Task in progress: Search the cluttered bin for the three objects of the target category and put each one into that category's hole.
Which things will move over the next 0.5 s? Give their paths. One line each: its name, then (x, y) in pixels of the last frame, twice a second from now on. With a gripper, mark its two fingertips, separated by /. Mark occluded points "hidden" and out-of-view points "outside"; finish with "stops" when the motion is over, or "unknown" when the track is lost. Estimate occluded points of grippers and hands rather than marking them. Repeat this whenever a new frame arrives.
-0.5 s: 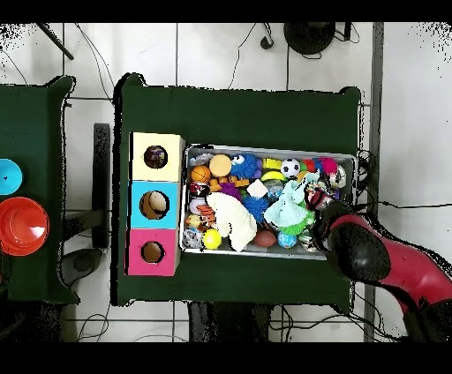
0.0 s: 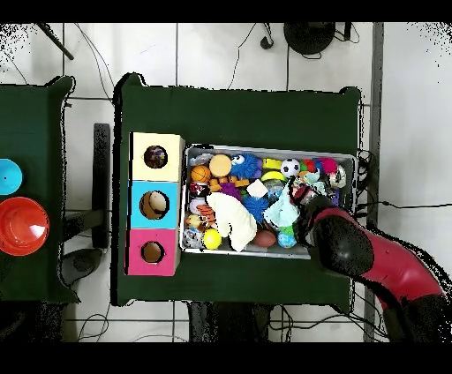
gripper: (307, 187)/(307, 187) (284, 193)/(284, 193)

